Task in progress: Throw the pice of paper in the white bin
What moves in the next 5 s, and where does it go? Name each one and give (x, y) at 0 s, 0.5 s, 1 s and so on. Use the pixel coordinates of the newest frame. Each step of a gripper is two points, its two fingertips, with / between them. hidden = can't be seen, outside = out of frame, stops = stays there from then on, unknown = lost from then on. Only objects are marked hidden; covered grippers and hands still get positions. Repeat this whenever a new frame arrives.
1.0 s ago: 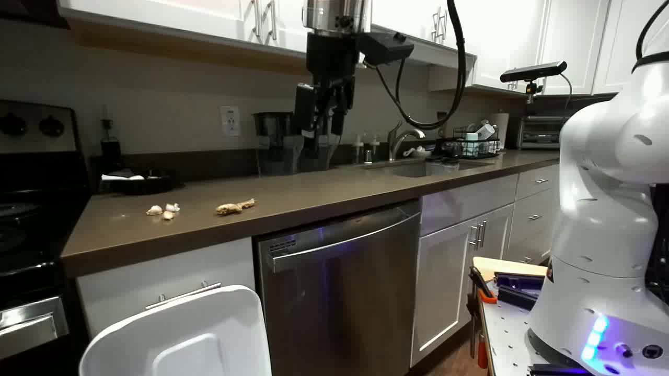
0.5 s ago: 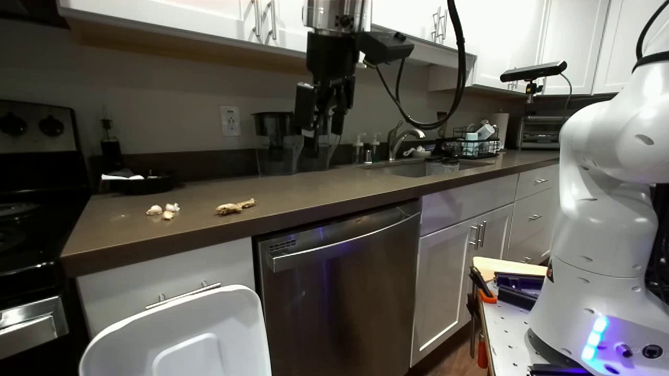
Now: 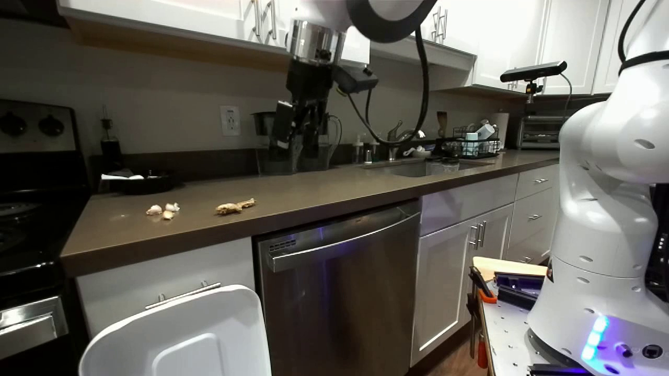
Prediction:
crumpled brown paper: (234, 207) (234, 207) (234, 207) (234, 207) (234, 207) (234, 207) (234, 207) (213, 192) (187, 170) (192, 185) (207, 238)
gripper: (307, 147)/(285, 159) (250, 171)/(232, 180) (228, 161)/(222, 165) (222, 163)/(219, 169) (224, 180)/(230, 192) (233, 198)/(242, 209) (237, 208)/(243, 214) (221, 198)/(223, 200) (192, 167)/(194, 169) (202, 184)/(207, 185) (223, 253)/(230, 257)

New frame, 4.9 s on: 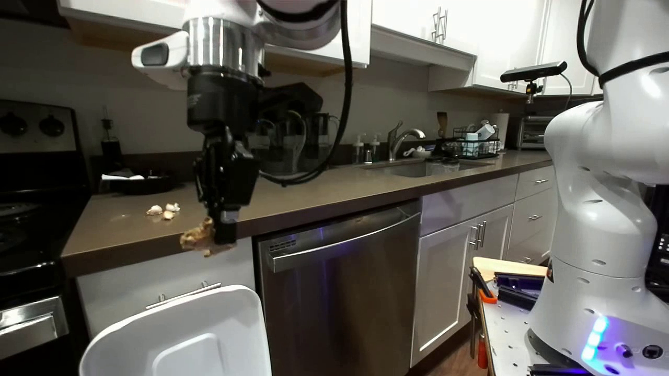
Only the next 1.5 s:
gripper: (219, 241)/(225, 244) (252, 306)/(267, 315) (232, 279)/(262, 296) (224, 260)/(255, 277)

